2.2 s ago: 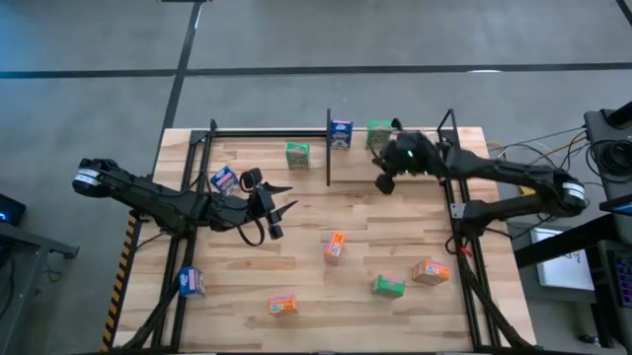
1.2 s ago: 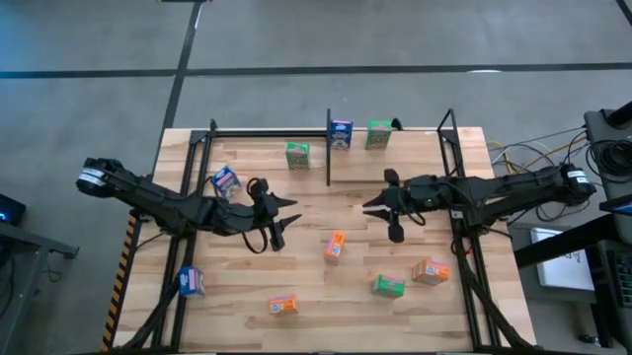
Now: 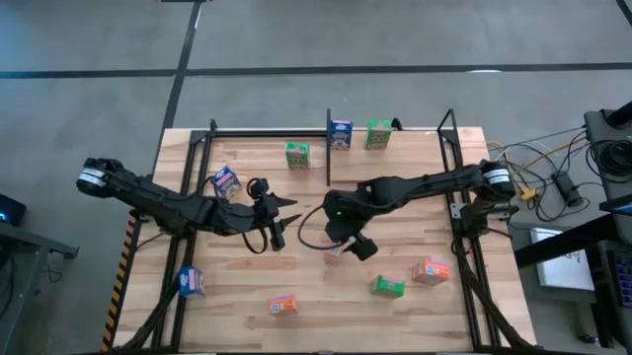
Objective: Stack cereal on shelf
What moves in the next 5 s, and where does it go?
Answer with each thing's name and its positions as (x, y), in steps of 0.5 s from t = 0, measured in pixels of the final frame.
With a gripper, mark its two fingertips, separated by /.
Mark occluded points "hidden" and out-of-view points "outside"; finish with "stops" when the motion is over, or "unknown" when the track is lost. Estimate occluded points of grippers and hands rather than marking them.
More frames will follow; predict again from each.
orange cereal box: (335, 248) (335, 248) (335, 248) (334, 251) (344, 239) (373, 233) (382, 233) (382, 233) (381, 232) (379, 231) (376, 230)
robot's right gripper: (342, 251)/(330, 233) (341, 253)/(328, 235) (341, 254)/(329, 236) (339, 251)/(331, 239) (348, 237)/(342, 224) (375, 181)/(376, 167) (386, 211)/(387, 199) (383, 225)/(384, 213) (395, 235)/(396, 219) (393, 236)/(394, 221) (386, 234)/(386, 224)

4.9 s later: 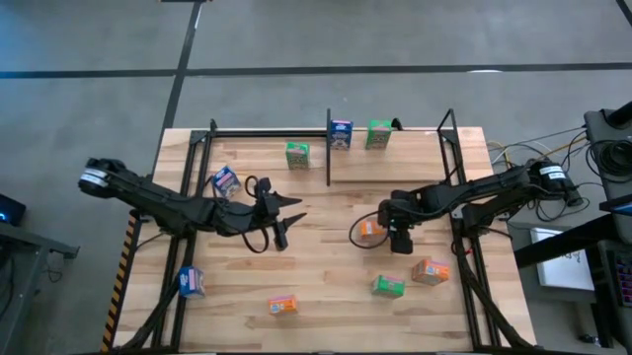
orange cereal box: (378, 231) (364, 226) (352, 223) (350, 223) (349, 221) (345, 220) (330, 224) (329, 223) (328, 221) (329, 217) (328, 215)
robot's left gripper: (303, 201)/(307, 212) (319, 199)/(326, 217) (335, 213)/(340, 235) (334, 209)/(341, 230) (336, 215)/(340, 227) (333, 216)/(336, 226) (314, 218)/(315, 230) (314, 218)/(316, 229) (314, 215)/(316, 227) (313, 213)/(316, 224) (314, 210)/(316, 221)
robot's right gripper: (388, 235)/(388, 224) (372, 230)/(371, 220) (365, 226)/(364, 215) (362, 225)/(361, 215) (362, 226)/(360, 214) (368, 222)/(365, 205) (373, 220)/(369, 204) (354, 227)/(351, 208) (355, 226)/(351, 207) (356, 227)/(352, 208) (349, 222)/(346, 205)

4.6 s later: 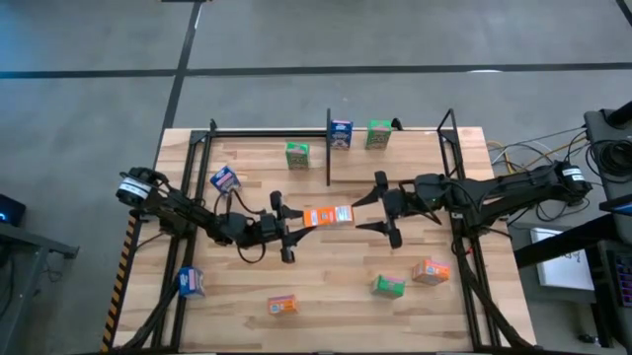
orange cereal box: (329, 217) (328, 214) (327, 212) (327, 211) (328, 211) (329, 211) (330, 213) (352, 219) (375, 229) (381, 233) (381, 233)
robot's right gripper: (355, 226)/(351, 207) (349, 222)/(346, 205) (345, 221)/(342, 205) (350, 222)/(347, 202) (363, 218)/(360, 194) (347, 216)/(346, 192) (346, 219)/(344, 202) (351, 213)/(349, 197) (374, 208)/(375, 195) (387, 227)/(383, 211) (384, 229)/(379, 214)

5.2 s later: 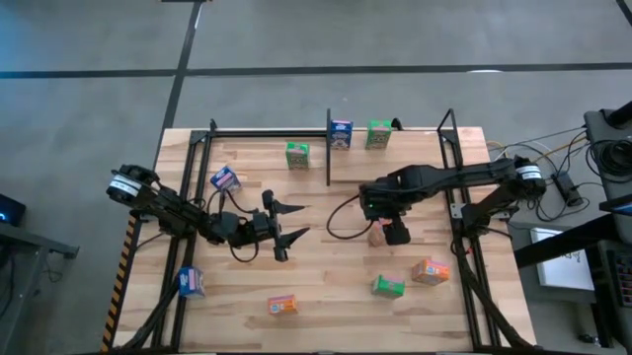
orange cereal box: (381, 233) (381, 233) (381, 233) (381, 233) (381, 233) (390, 203) (412, 177) (428, 202) (427, 203) (426, 203) (410, 208)
robot's left gripper: (305, 208)/(309, 227) (305, 209)/(310, 227) (305, 209)/(310, 227) (305, 208)/(310, 227) (305, 208)/(310, 227) (297, 200)/(302, 219) (283, 188)/(289, 208) (286, 191)/(292, 211) stops
robot's right gripper: (385, 229)/(382, 212) (391, 234)/(384, 214) (391, 235)/(385, 216) (389, 235)/(384, 217) (388, 232)/(384, 220) (394, 212)/(392, 199) (415, 155)/(419, 142) (405, 173)/(408, 163) (428, 199)/(430, 195) (427, 198)/(427, 198) (405, 206)/(405, 206)

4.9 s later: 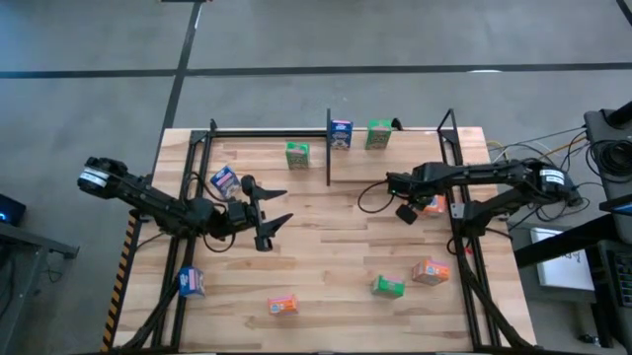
orange cereal box: (426, 203) (349, 228) (343, 231) (343, 232) (344, 232) (344, 232) (342, 231) (336, 230) (331, 231) stops
robot's left gripper: (287, 192)/(292, 212) (291, 196)/(295, 216) (312, 212)/(313, 214) (329, 213)/(329, 213) (332, 218)/(332, 218) (332, 218)/(332, 218) (329, 218)/(329, 218) (324, 225)/(324, 225) (319, 234)/(319, 234) (310, 233)/(310, 233) (324, 260)/(324, 260)
robot's right gripper: (416, 202)/(416, 202) (360, 216)/(360, 216) (362, 222)/(362, 221) (363, 235)/(363, 235) (362, 243)/(362, 243) (360, 248)/(360, 248) (353, 241)/(353, 241) (340, 233)/(340, 233) (335, 226)/(335, 226) (334, 226)/(334, 226) (338, 215)/(338, 215)

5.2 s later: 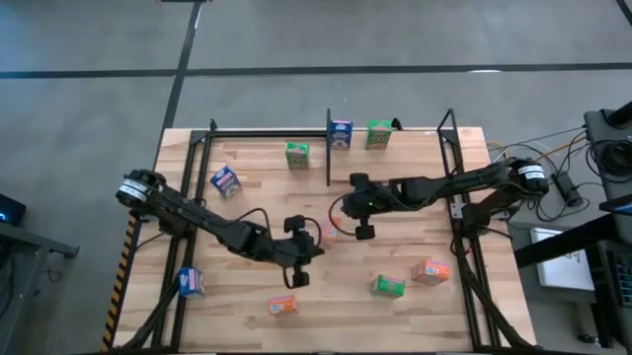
orange cereal box: (331, 230) (328, 232) (327, 233) (329, 234) (330, 234) (330, 234) (330, 234) (334, 231) (349, 214) (370, 188) (391, 163)
robot's left gripper: (325, 251)/(325, 251) (323, 240)/(323, 240) (318, 238)/(318, 238) (313, 234)/(313, 234) (307, 215)/(307, 215) (299, 211)/(299, 211) stops
robot's right gripper: (341, 209)/(341, 209) (338, 219)/(338, 219) (343, 227)/(343, 227) (350, 217)/(350, 217) (339, 218)/(338, 208) (329, 238)/(324, 221) (330, 239)/(324, 222) (330, 237)/(327, 226) (351, 214)/(349, 204) (396, 153)/(398, 144) (409, 142)/(412, 134)

